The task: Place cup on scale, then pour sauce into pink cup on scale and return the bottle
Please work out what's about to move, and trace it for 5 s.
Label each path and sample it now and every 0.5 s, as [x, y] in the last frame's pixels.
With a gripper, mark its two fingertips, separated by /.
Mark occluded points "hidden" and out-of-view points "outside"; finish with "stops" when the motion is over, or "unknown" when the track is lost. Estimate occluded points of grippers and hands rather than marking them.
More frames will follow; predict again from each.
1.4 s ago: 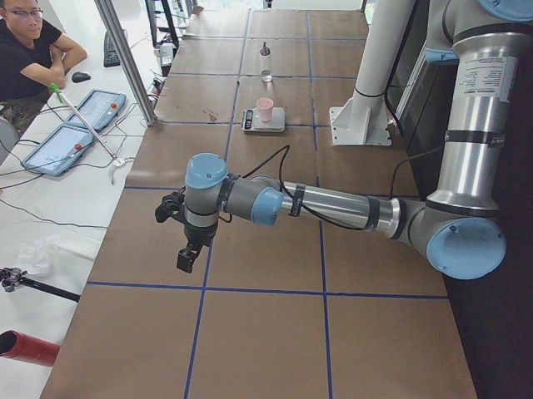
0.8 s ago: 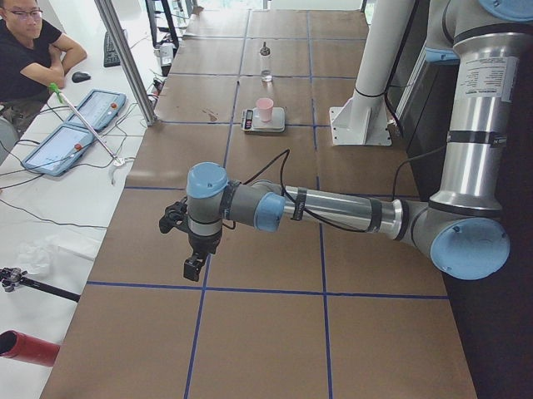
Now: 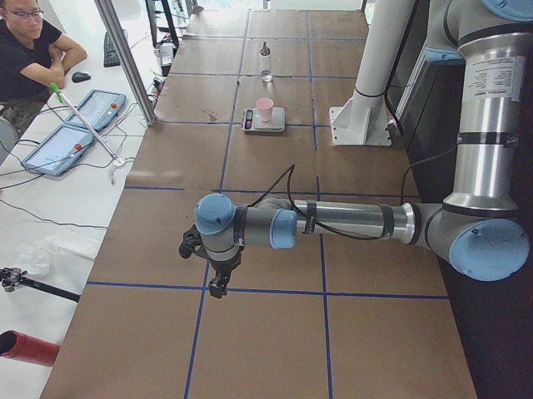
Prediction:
robot's left gripper: [223, 292]/[237, 264] [224, 293]/[237, 265] [222, 297]/[235, 268] [219, 299]/[232, 269] [218, 299]/[231, 269] [218, 299]/[229, 268] [218, 297]/[226, 265] stops

